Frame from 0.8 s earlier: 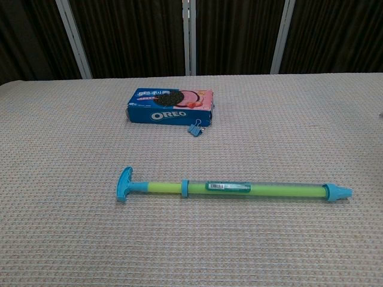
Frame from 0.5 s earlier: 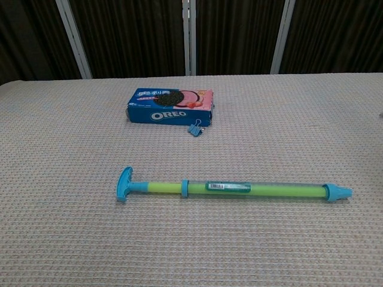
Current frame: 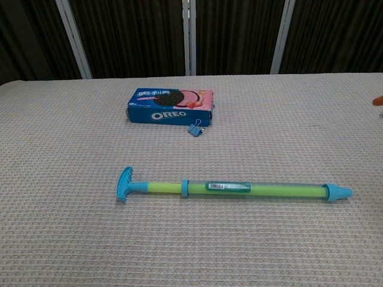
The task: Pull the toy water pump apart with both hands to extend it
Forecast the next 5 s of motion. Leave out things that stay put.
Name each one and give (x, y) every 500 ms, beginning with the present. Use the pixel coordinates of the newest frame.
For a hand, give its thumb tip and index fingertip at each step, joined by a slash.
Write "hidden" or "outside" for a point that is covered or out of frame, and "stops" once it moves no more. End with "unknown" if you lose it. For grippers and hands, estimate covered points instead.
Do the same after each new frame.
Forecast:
green and blue toy water pump: (232, 189) (232, 189) (232, 189) (232, 189) (231, 192) (229, 192) (226, 187) (224, 188) (222, 188) (221, 189) (222, 184)
left robot hand: outside outside outside outside outside outside (74, 182)/(100, 142) (119, 193)/(135, 168) (128, 198)/(141, 180) (131, 200)/(139, 186) (128, 195)/(133, 182)
right robot hand: (382, 149)/(373, 103) (317, 207)/(287, 169) (285, 202)/(265, 175) (283, 204)/(267, 181) (284, 203)/(271, 184) (283, 200)/(274, 185) (279, 196)/(270, 181) (275, 196)/(266, 181) (272, 196)/(263, 182) (271, 196)/(263, 182) (271, 191)/(264, 177)

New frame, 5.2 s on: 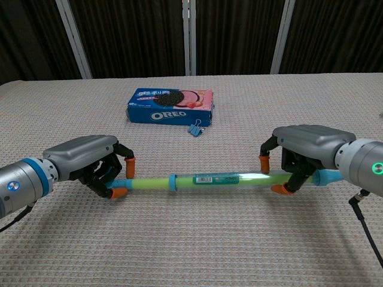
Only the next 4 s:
green and blue toy water pump: (223, 181) (223, 167) (222, 158) (223, 149) (224, 142) (226, 139) (221, 149) (214, 162) (214, 162)
left robot hand: (126, 191)/(130, 178) (108, 175)/(111, 164) (91, 171)/(93, 161) (75, 167)/(77, 157) (66, 163)/(67, 153) (62, 161)/(63, 151) (55, 163)/(65, 133) (46, 164)/(67, 106) outside
right robot hand: (272, 188)/(265, 173) (282, 175)/(275, 160) (296, 162)/(289, 149) (312, 149)/(306, 137) (325, 140)/(319, 127) (330, 136)/(324, 124) (332, 142)/(319, 112) (355, 125)/(335, 67) (382, 90)/(372, 32)

